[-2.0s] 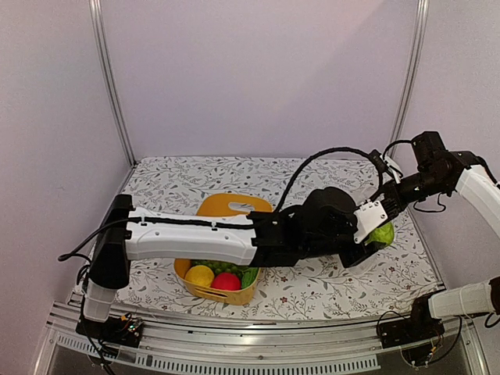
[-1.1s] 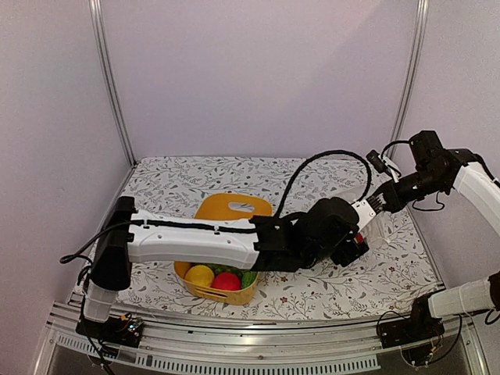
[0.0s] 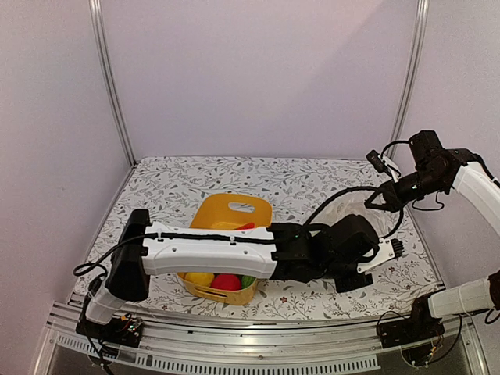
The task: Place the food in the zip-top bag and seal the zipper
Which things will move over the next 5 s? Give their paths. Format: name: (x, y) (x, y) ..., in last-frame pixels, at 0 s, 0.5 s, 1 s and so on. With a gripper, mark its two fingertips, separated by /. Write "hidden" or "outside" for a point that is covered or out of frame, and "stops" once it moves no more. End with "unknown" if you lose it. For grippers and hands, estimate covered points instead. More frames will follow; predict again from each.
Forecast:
clear zip-top bag: (350, 227) (350, 224) (351, 218) (355, 216) (355, 212) (351, 210) (349, 214) (349, 217) (349, 219) stops
orange carrot with leaves: (223, 241) (223, 241) hidden hidden hidden (223, 241) (223, 241) (223, 241) (223, 243) (237, 228) (293, 209)
green apple: hidden hidden hidden hidden hidden (337, 217) (334, 224) (331, 228) stops
light green pear: hidden hidden hidden hidden (353, 235) (348, 233) (347, 239) (346, 242) (346, 243) stops
robot's left gripper: (363, 255)/(369, 276) (356, 254)/(358, 259) (361, 242)/(361, 243) (357, 228)/(366, 244) (282, 195)/(307, 220) (231, 227)/(254, 242) (223, 225)/(241, 237) (236, 223)/(248, 233) (237, 231)/(243, 236) (253, 200)/(261, 206) (320, 180)/(328, 189)
robot's right gripper: (366, 205)/(366, 205) (367, 205)/(367, 205) (368, 209)/(373, 205) (375, 201)/(375, 201) (371, 180)/(371, 180) (367, 195)/(367, 195) (369, 197)/(369, 197) (369, 199)/(370, 199) (370, 200)/(370, 200) (370, 202)/(370, 202) (370, 206)/(370, 206)

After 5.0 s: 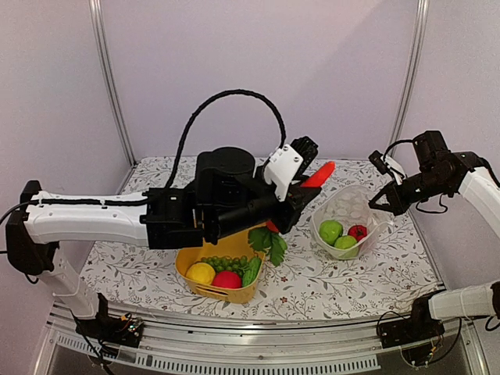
clear zip-top bag: (349, 223) (350, 229) (352, 235) (355, 233) (356, 231) (356, 231) (355, 231) (354, 230) (355, 229) (355, 227) (354, 225)
orange carrot with leaves: (290, 209) (338, 214) (362, 220) (354, 233) (353, 235) (354, 235) (354, 236) hidden (355, 239) (353, 236) (351, 234)
green apple: (330, 231) (331, 239) (333, 246) hidden hidden hidden hidden hidden hidden hidden (338, 241)
light green pear: (346, 246) (347, 252) (347, 257) (350, 255) (350, 253) (349, 254) (348, 254) hidden hidden hidden (354, 250)
dark red tomato: (358, 234) (359, 238) (359, 243) (361, 239) (363, 236) hidden hidden hidden hidden hidden (367, 238)
robot's left gripper: (311, 182)/(319, 191) (377, 190)/(383, 202) (378, 201)/(382, 211) (365, 223)/(368, 232) (363, 223)/(366, 232) (364, 206)/(377, 235) (376, 226)/(388, 249) (368, 250)/(368, 250) (373, 234)/(373, 234) (365, 208)/(379, 232) (280, 208)/(304, 233)
robot's right gripper: (370, 205)/(370, 205) (369, 206)/(369, 206) (371, 208)/(371, 208) (372, 208)/(372, 208) (374, 208)/(374, 208) (374, 210)/(375, 210) (375, 210)/(375, 210) (375, 210)/(375, 210) (377, 214)/(380, 211) (382, 201)/(382, 201) (376, 199)/(376, 199)

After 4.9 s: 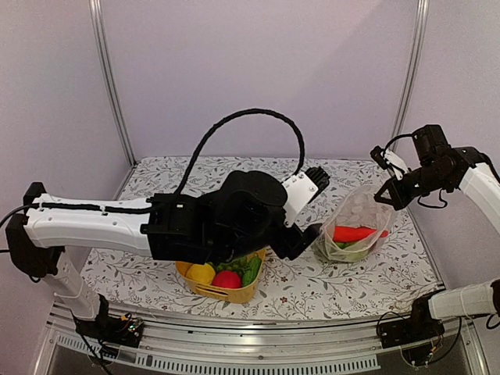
green grape bunch: (225, 265) (225, 265) (225, 265) (224, 263) (224, 260) (223, 260) (223, 260) (222, 256) (224, 235) (230, 202) (275, 187)
robot's left gripper: (295, 199)/(319, 226) (225, 236)/(250, 253) (215, 257)/(238, 273) (219, 259)/(239, 277) (228, 224)/(248, 241) (216, 246)/(231, 260) (230, 247)/(242, 259) (237, 253)/(240, 256) (237, 226)/(239, 227) (238, 184)/(240, 185) (278, 158)/(279, 159)

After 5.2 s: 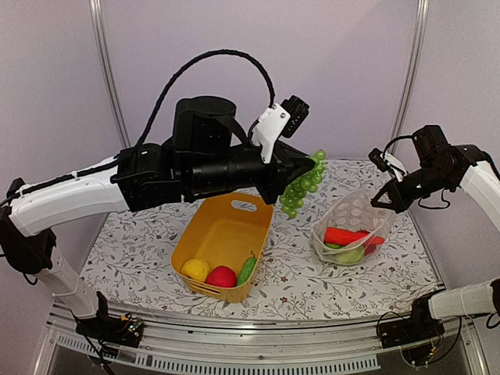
clear zip-top bag: (352, 228) (352, 230) (352, 230) (353, 229) (353, 227) (354, 226) (355, 227) (356, 228) (353, 227) (345, 229) (339, 227)
orange carrot with leaves: (348, 237) (349, 238) (349, 238) (349, 238) (350, 236) (351, 234) (352, 233) (353, 234) (352, 234) (334, 236) (331, 234)
green grape bunch: (302, 184) (350, 188) (364, 202) (356, 218) (347, 229) (348, 242) (350, 247) (351, 250) (349, 249) (337, 251) (333, 249)
green apple: (334, 241) (335, 244) (335, 245) (335, 244) (334, 243) hidden hidden (342, 228) (343, 228) (321, 244) (322, 232)
dark red tomato: (364, 241) (365, 241) (365, 241) (366, 240) (368, 237) (369, 230) (367, 227) (366, 226) (366, 227) (347, 232) (348, 230)
robot's left gripper: (311, 163)/(313, 164) (361, 169)/(362, 171) (375, 190)/(376, 191) (360, 211)/(361, 212) (353, 217)/(354, 218) (351, 207)/(363, 222) (343, 170)/(365, 189) (327, 216)/(342, 229) (338, 216)/(338, 216) (338, 203)/(338, 203) (330, 204)/(330, 204)
robot's right gripper: (373, 203)/(373, 203) (373, 203)/(373, 203) (373, 203)/(373, 203) (373, 203)/(373, 203) (373, 204)/(373, 204) (372, 205)/(372, 205) (372, 198)/(372, 198) (371, 206)/(371, 206) (372, 207)/(373, 206) (377, 205)/(382, 199) (375, 207)/(381, 200)

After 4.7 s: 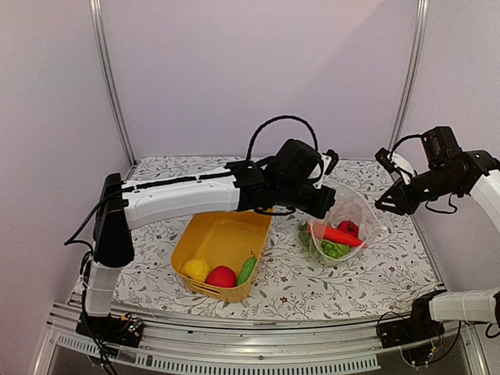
red apple: (221, 278) (221, 278) (221, 278) (221, 278) (221, 278) (221, 278) (221, 278) (222, 273) hidden (241, 244) (237, 244)
green apple: (320, 238) (324, 228) (325, 225) stops
round yellow fruit: (195, 271) (195, 271) (195, 271) (195, 271) (195, 271) (195, 271) (195, 271) (193, 265) (197, 255) stops
robot's left gripper: (333, 204)/(333, 204) (330, 204)/(330, 204) (329, 206)/(329, 206) (327, 208)/(327, 208) (302, 202)/(318, 211) (244, 230)/(262, 245) (220, 253)/(240, 271) (210, 262)/(230, 282) (217, 236)/(236, 254) (218, 226)/(244, 246) (227, 226)/(250, 239)
robot's right gripper: (376, 205)/(382, 200) (370, 210)/(376, 201) (359, 224)/(364, 215) (359, 213)/(364, 208) (362, 205)/(362, 204) (360, 205)/(361, 205) stops

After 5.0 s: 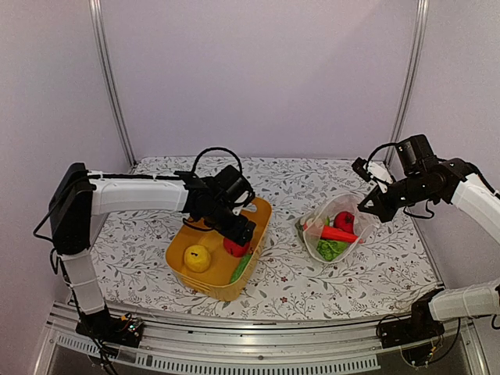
red apple: (237, 245) (240, 244) (242, 225) (310, 206) (337, 213) (339, 222) (340, 223) (342, 223) (343, 223) stops
robot's left gripper: (227, 227)/(251, 240) (230, 235)/(251, 245) (231, 228)/(248, 236) (295, 190)/(315, 205) (332, 211)/(349, 230) (329, 201)/(349, 224) (333, 190)/(354, 218) (335, 231)/(344, 258) (328, 242)/(334, 266) (325, 251)/(326, 258) (330, 240)/(330, 240)

